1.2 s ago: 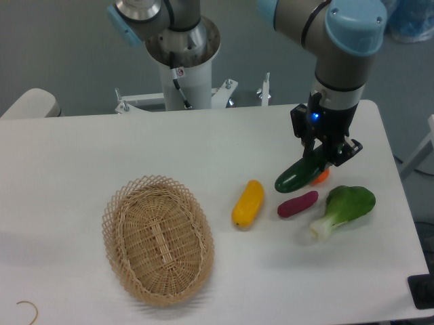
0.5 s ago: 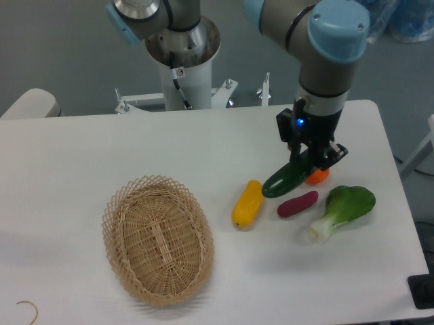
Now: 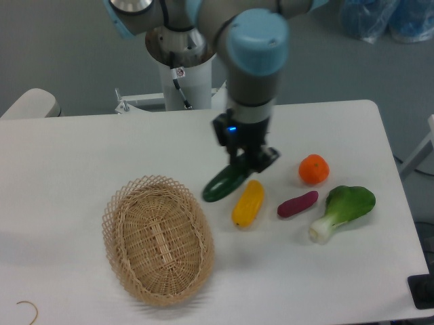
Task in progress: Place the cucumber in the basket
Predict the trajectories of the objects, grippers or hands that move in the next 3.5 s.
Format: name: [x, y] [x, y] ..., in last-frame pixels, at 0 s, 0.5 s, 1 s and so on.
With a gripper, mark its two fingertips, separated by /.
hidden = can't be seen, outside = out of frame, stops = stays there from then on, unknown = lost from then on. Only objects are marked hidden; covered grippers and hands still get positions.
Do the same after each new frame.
dark green cucumber: [229, 179] [163, 208] [142, 230] [146, 239] [151, 244] [158, 242] stops
gripper: [252, 171]/[238, 160] [167, 203]/[150, 195] [155, 222]/[138, 215] [160, 229]/[145, 223] [164, 235]/[147, 232] [190, 234]/[153, 229] [226, 239]/[184, 233] [304, 198]/[264, 182]

